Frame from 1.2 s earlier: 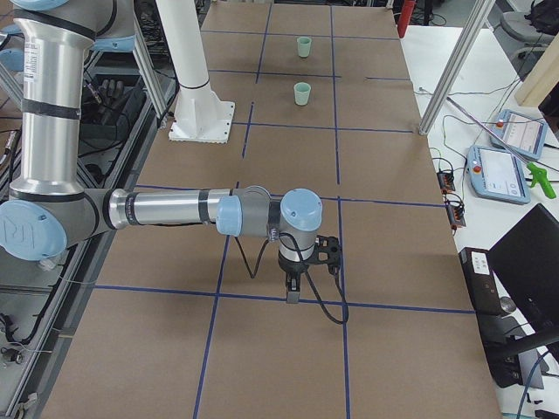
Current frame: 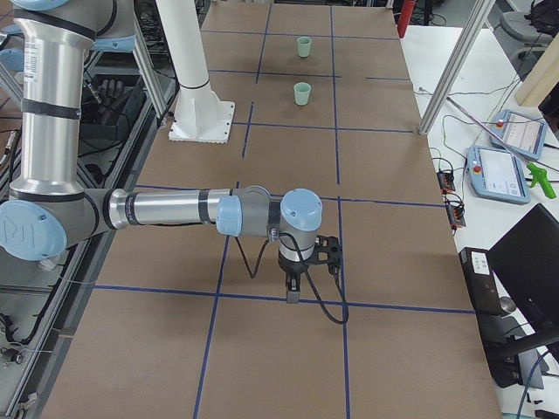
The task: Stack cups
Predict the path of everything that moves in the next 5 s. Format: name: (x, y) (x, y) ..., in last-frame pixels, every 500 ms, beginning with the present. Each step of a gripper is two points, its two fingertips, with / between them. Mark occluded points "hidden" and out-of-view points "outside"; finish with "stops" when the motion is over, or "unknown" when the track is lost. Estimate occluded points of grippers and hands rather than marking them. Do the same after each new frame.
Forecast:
light green cup: (304, 46) (304, 46) (304, 46) (304, 46) (304, 46) (305, 45) (308, 43) (311, 40) (309, 57) (307, 71) (307, 76)
robot's left gripper: outside/(308, 3) (312, 15)/(311, 22) (310, 30)/(309, 37) (308, 37)/(307, 44) (305, 42)/(305, 48) (305, 45)/(305, 46) (306, 40)/(306, 41) (310, 38)/(310, 38) (308, 56)/(308, 56) (305, 70)/(305, 70) (305, 74)/(305, 74)

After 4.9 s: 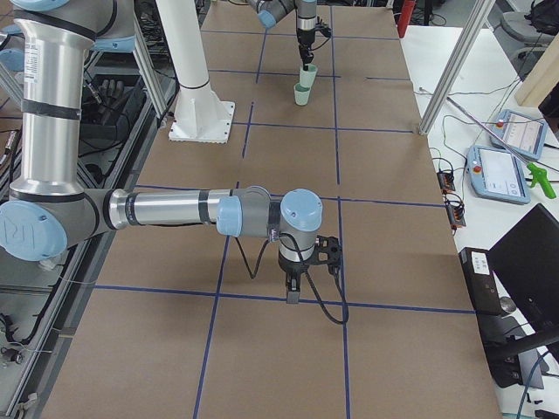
light green cup: (307, 75) (305, 82) (303, 89) stops
robot's left gripper: (305, 73)/(305, 74) (304, 75)/(304, 75) (302, 76)/(302, 77) (301, 70)/(306, 76) (304, 52)/(305, 60) (311, 22)/(308, 31) outside/(304, 7) outside/(300, 1) stops

